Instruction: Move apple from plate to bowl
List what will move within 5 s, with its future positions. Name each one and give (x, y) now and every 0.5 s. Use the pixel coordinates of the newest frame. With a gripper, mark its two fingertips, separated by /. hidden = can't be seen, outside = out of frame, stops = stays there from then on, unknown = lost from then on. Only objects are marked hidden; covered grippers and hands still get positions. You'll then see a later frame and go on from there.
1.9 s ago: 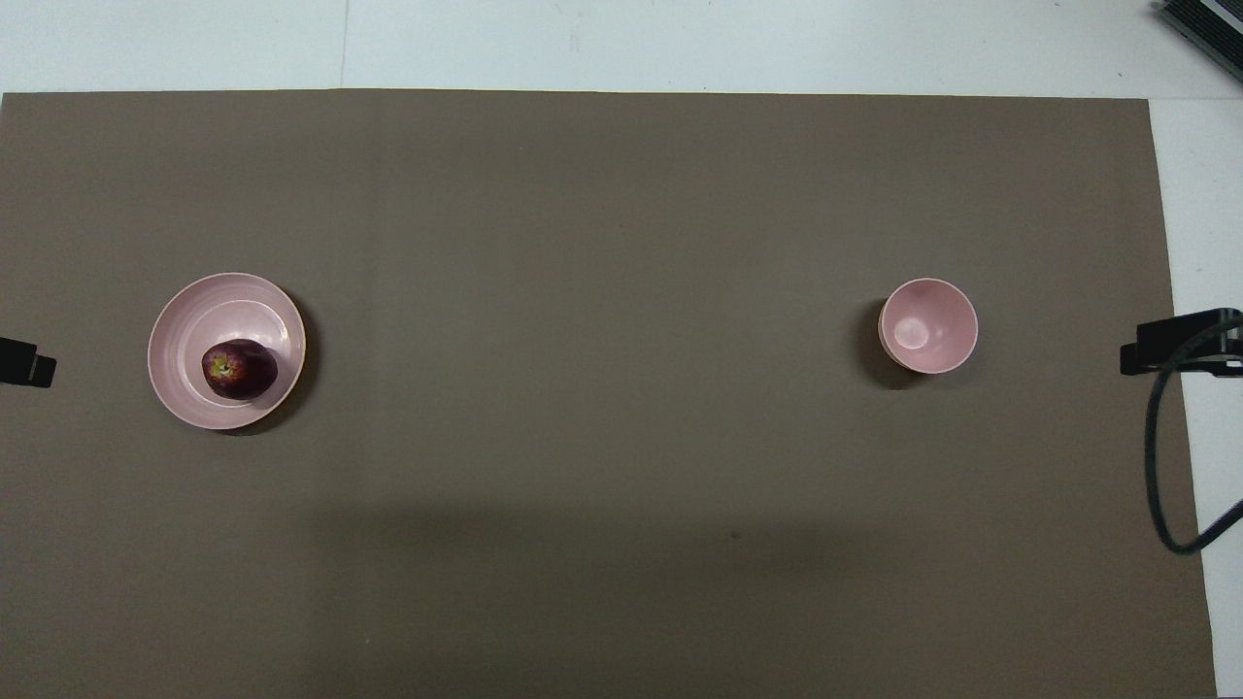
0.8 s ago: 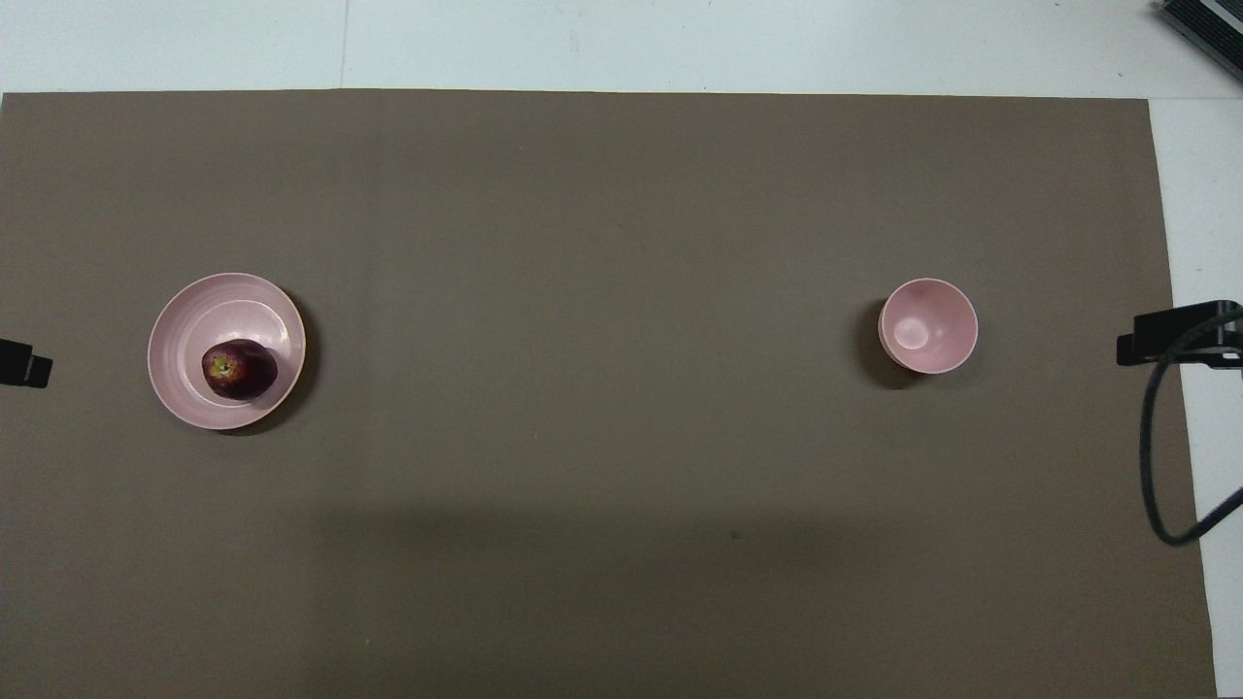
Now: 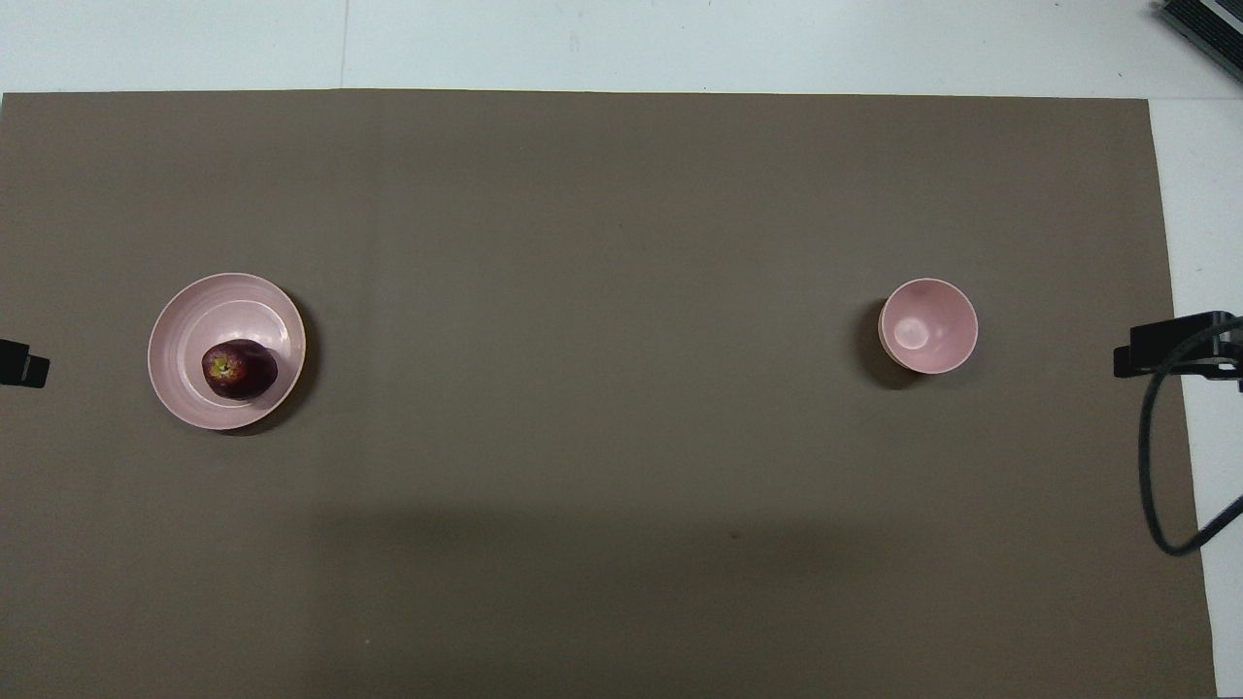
dark red apple: (239, 369) (239, 369) (239, 369) (239, 369) (239, 369) (240, 369) (239, 362) (250, 359) (395, 353) (582, 339) (659, 366)
robot's left gripper: (35, 373)/outside (73, 372)/outside (154, 366)/(59, 357) (209, 368)/(125, 359) (254, 372)/(179, 364) (262, 364)/(199, 357) (255, 354)/(202, 348) (311, 354)/(261, 350) (444, 331)/(400, 335) (588, 326)/(543, 334) (698, 367)/(649, 373)
robot's right gripper: (1228, 380)/(1113, 366) (1190, 382)/(1080, 370) (1169, 382)/(1062, 374) (1133, 372)/(1033, 366) (1027, 335)/(936, 331) (952, 324)/(867, 315) (933, 329)/(850, 315) (882, 342)/(812, 308) (846, 382)/(799, 301) (793, 416)/(751, 315) (754, 396)/(720, 297)

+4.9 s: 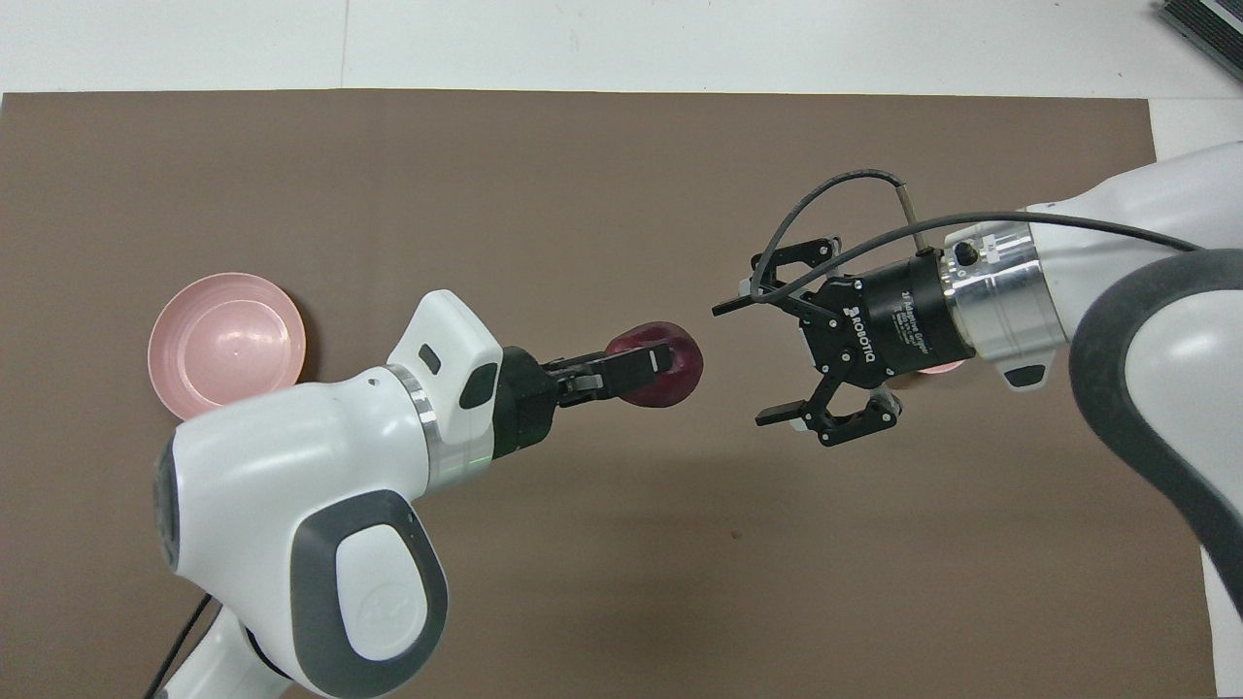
dark red apple: (655, 365) (699, 375) (698, 371) (697, 369) (696, 369) (695, 369) (695, 369) (699, 371) (787, 388) (883, 397) (913, 348)
robot's left gripper: (691, 363)/(643, 369) (705, 364)/(656, 371) (703, 359)/(654, 366) (702, 356)/(653, 364) (702, 356)/(653, 364) (705, 357)/(651, 366) (701, 347)/(632, 360) (617, 291)/(558, 315) (556, 286)/(496, 306) (477, 333)/(402, 331) (403, 343)/(322, 336)
robot's right gripper: (755, 400)/(719, 302) (760, 385)/(729, 287) (739, 405)/(704, 310) (704, 411)/(672, 328) (701, 407)/(672, 333) (701, 408)/(673, 334) (701, 408)/(673, 335) (706, 410)/(677, 337) (793, 427)/(758, 356) (897, 429)/(855, 372) (953, 358)/(904, 321)

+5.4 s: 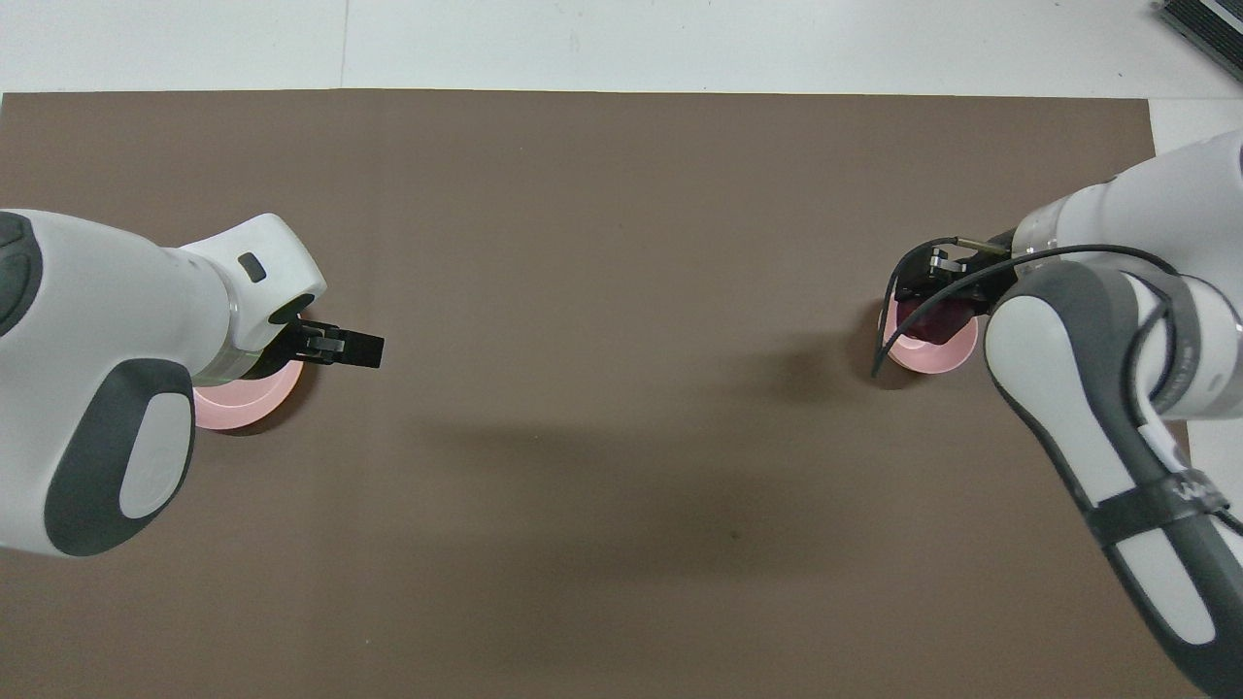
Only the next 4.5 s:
robot's left gripper: (366, 350)/(280, 337) (266, 335)/(162, 323) (172, 369)/(51, 356) (158, 361)/(37, 351) (148, 359)/(27, 351) (135, 358)/(13, 352) (106, 354)/outside stops
robot's right gripper: (957, 309)/(899, 293) (954, 304)/(897, 298) (969, 323)/(915, 318) (960, 331)/(908, 326) (966, 328)/(899, 322) (986, 296)/(913, 291) (1084, 306)/(992, 306) (1223, 352)/(1109, 351) (1235, 378)/(1118, 377) outside/(1141, 378)

